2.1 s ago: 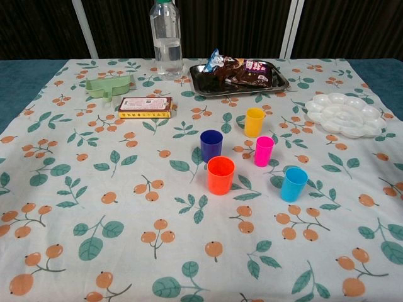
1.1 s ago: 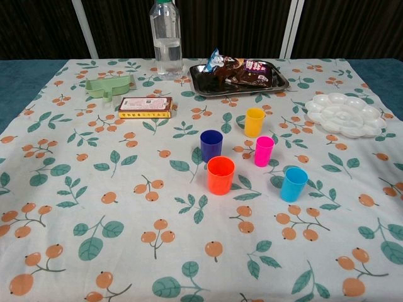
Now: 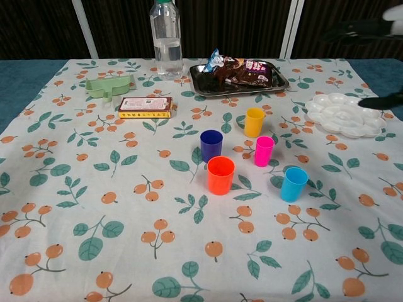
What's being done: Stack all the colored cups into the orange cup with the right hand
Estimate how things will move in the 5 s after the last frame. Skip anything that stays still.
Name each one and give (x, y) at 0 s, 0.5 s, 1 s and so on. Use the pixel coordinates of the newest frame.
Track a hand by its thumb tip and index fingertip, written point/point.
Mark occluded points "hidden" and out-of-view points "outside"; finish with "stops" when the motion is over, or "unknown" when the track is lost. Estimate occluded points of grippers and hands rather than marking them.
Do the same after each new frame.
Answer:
dark blue cup: (211, 147) (211, 147) (211, 147) (211, 147) (211, 147) (211, 147) (212, 147) (209, 144) (215, 124) (223, 132) (218, 145)
black and silver robot hand: (360, 103)/(322, 38) (242, 118)/(216, 79) (207, 132)/(190, 105) (208, 141)/(195, 118) (210, 146)/(197, 126) (214, 148)/(203, 132) (215, 149)/(207, 133) (213, 145)/(205, 130) (220, 126)/(209, 108) (231, 135)/(215, 115) (225, 149)/(210, 129)

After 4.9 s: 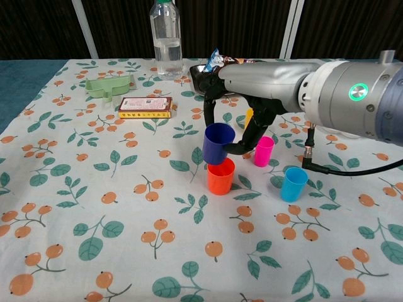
dark blue cup: (218, 143) (221, 152) (222, 162) (221, 172) stops
black and silver robot hand: (225, 148)/(210, 127) (228, 156)/(213, 135) (229, 167)/(215, 147) (236, 147)/(207, 98) (255, 93)/(238, 54) (253, 96)/(241, 69) (252, 112)/(239, 87) (255, 120)/(244, 97) (258, 123)/(249, 105) (258, 124)/(252, 110) (256, 116)/(250, 101)

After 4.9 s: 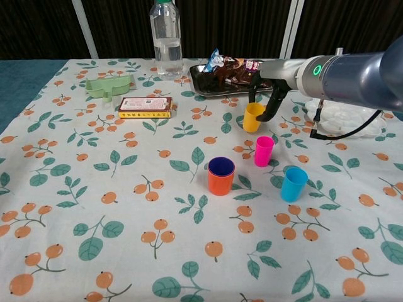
yellow cup: (253, 118) (247, 106) (246, 116) (237, 146) (228, 151) (227, 158) (222, 173) stops
black and silver robot hand: (257, 118)/(252, 104) (253, 106)/(244, 90) (256, 120)/(241, 99) (247, 151)/(231, 130) (237, 157)/(224, 135) (236, 164)/(222, 142) (239, 165)/(210, 115) (279, 170)/(246, 123) (295, 187)/(269, 152) (301, 191)/(284, 167) (298, 189)/(285, 170)

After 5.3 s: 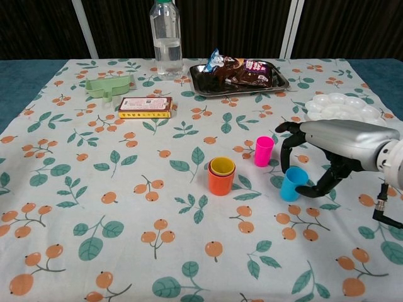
light blue cup: (293, 184) (294, 179) (277, 141) (244, 121) (227, 132) (228, 145) (228, 154) (225, 162) (222, 172) stops
black and silver robot hand: (297, 189)/(286, 172) (297, 184)/(286, 167) (281, 143)/(269, 127) (248, 122)/(235, 106) (229, 134)/(217, 119) (230, 148)/(219, 132) (230, 157)/(219, 140) (231, 159)/(213, 130) (247, 154)/(221, 109) (271, 149)/(251, 115) (274, 155)/(260, 133)

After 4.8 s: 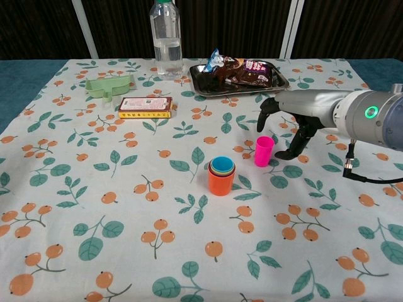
pink cup: (264, 152) (264, 152) (264, 152) (264, 152) (264, 152) (264, 151) (254, 138) (237, 137) (231, 148) (230, 153) (227, 161)
black and silver robot hand: (276, 155)/(259, 131) (272, 155)/(261, 137) (268, 152)/(259, 138) (263, 151)/(256, 138) (264, 151)/(258, 139) (264, 150)/(258, 138) (256, 137)/(248, 124) (239, 137)/(229, 122) (234, 148)/(224, 133) (232, 155)/(223, 140) (246, 147)/(233, 116)

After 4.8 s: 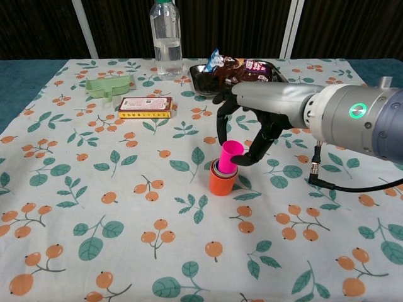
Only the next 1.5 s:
pink cup: (230, 157) (224, 168) (222, 172) (222, 172)
black and silver robot hand: (232, 160)/(223, 145) (269, 127)/(247, 73) outside outside

